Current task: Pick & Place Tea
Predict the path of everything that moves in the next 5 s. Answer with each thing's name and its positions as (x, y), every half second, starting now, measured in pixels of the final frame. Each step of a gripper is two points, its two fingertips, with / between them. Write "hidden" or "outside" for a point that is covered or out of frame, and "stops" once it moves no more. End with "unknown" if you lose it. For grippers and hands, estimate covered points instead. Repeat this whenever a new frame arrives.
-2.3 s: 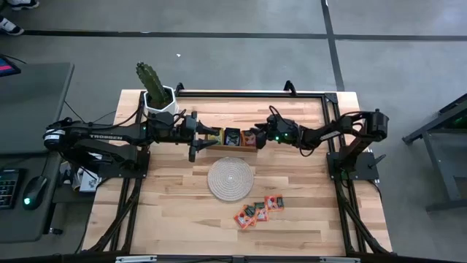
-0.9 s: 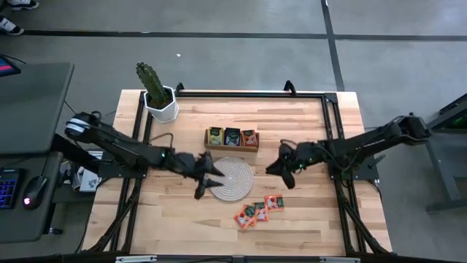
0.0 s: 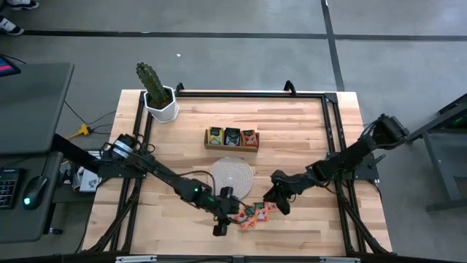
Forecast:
orange tea packet: (245, 217) (245, 217) (246, 216) (251, 213) (252, 211) (252, 212) (252, 214) (252, 215) (253, 215) (254, 201) (256, 183)
orange tea packet: (250, 216) (250, 216) (250, 216) (253, 221) (254, 222) (254, 223) (255, 223) (255, 223) (255, 224) (255, 222) (257, 220)
robot's left gripper: (238, 214)/(237, 222) (235, 221)/(235, 221) (236, 218)/(236, 218) (239, 222)/(239, 222) (239, 222)/(239, 222) (239, 222)/(239, 222) (240, 222)/(240, 222) (243, 222)/(243, 222) (243, 223)/(243, 223) (239, 223)/(239, 223) (226, 206)/(226, 211)
robot's right gripper: (263, 201)/(264, 198) (259, 202)/(260, 199) (255, 207)/(256, 204) (260, 213)/(261, 211) (261, 218)/(265, 214) (256, 219)/(261, 214) (257, 222)/(262, 217) (259, 221)/(260, 220) (259, 220)/(259, 220) (259, 219)/(259, 219) (257, 213)/(257, 213)

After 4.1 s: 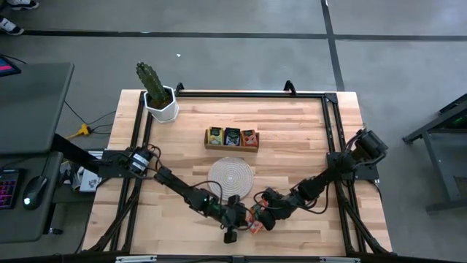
orange tea packet: (253, 215) (255, 197) (256, 180) (261, 157) (263, 133) (255, 132) (250, 136) stops
robot's left gripper: (243, 224)/(243, 224) (237, 221)/(237, 221) (226, 202)/(225, 209) (224, 185)/(224, 192) (221, 156)/(222, 163) (214, 152)/(214, 159) (211, 156)/(210, 163) stops
robot's right gripper: (259, 220)/(259, 220) (259, 219)/(259, 219) (257, 207)/(257, 207) (265, 154)/(265, 154) (271, 125)/(271, 125) (260, 133)/(260, 133) (252, 130)/(252, 130) (252, 134)/(252, 134) (253, 136)/(253, 136) stops

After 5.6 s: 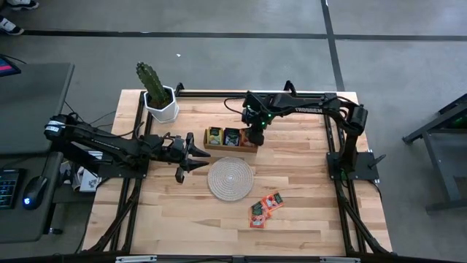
robot's left gripper: (211, 157)/(209, 164) (211, 157)/(209, 164) (211, 162)/(209, 169) (213, 179)/(210, 185) (228, 184)/(225, 190) (243, 199)/(242, 205) (246, 200)/(247, 206) (246, 199)/(247, 205) (246, 200)/(247, 206) (244, 204)/(245, 209) (248, 206)/(249, 212)
robot's right gripper: (250, 136)/(251, 131) (251, 134)/(253, 127) (266, 150)/(267, 143) (259, 180)/(263, 173) (263, 202)/(263, 201) (265, 224)/(265, 224) stops

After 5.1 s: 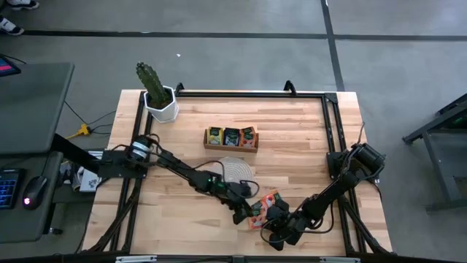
orange tea packet: (258, 218) (258, 218) (258, 218) (258, 218) (258, 218) (257, 218) (257, 215) (256, 212) (254, 193) (249, 167) (247, 154)
robot's left gripper: (252, 209)/(253, 215) (250, 208)/(252, 218) (251, 209)/(253, 218) (251, 211)/(253, 218) (251, 213)/(252, 215) (252, 213)/(252, 213) (252, 213)/(252, 213) (251, 208)/(251, 208) (246, 189)/(246, 189) (243, 161)/(243, 161) (242, 150)/(242, 150)
robot's right gripper: (263, 226)/(263, 226) (263, 227)/(263, 227) (262, 227)/(262, 227) (262, 227)/(262, 227) (262, 226)/(262, 226) (262, 227)/(262, 227) (261, 230)/(262, 228) (263, 220)/(264, 215) (258, 190)/(259, 183) (254, 167)/(255, 157) (257, 147)/(259, 137)

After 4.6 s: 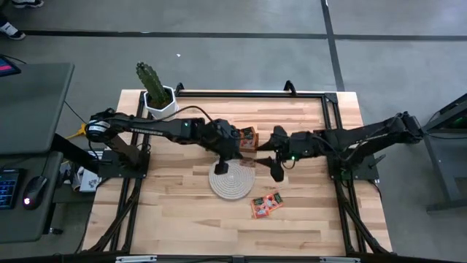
orange tea packet: (247, 162) (247, 152) (247, 147) (247, 145) (248, 144) (249, 142) (250, 140) stops
robot's left gripper: (242, 158)/(242, 158) (242, 150)/(242, 150) (243, 144)/(243, 144) (243, 145)/(243, 145) (243, 145)/(243, 145) (241, 138)/(239, 146) (230, 127)/(228, 138) (219, 139)/(217, 149) (214, 136)/(211, 147) stops
robot's right gripper: (253, 161)/(255, 151) (255, 148)/(257, 137) (248, 153)/(251, 143) (249, 150)/(251, 144) (250, 147)/(250, 147) (252, 146)/(252, 146) (250, 141)/(250, 141) (252, 133)/(252, 133) (250, 136)/(250, 136) (249, 138)/(250, 137) (249, 138)/(252, 132)

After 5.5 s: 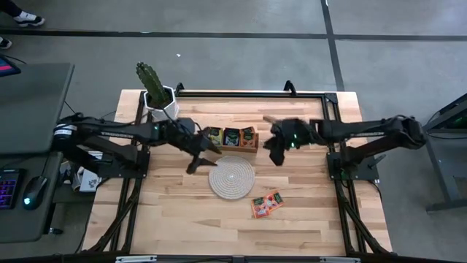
robot's left gripper: (221, 154)/(217, 165) (236, 175)/(234, 185) (248, 189)/(246, 200) (253, 196)/(252, 207) (250, 195)/(250, 206) (246, 199)/(248, 208) (248, 202)/(252, 209) (247, 200)/(252, 207) (247, 200)/(252, 207) (249, 200)/(252, 204) (250, 201)/(250, 201)
robot's right gripper: (262, 146)/(264, 143) (267, 173)/(267, 173) (264, 204)/(264, 204) (267, 216)/(267, 216) (267, 217)/(267, 217) (266, 217)/(266, 217) (265, 217)/(265, 217) (263, 215)/(263, 215) (259, 213)/(259, 213) stops

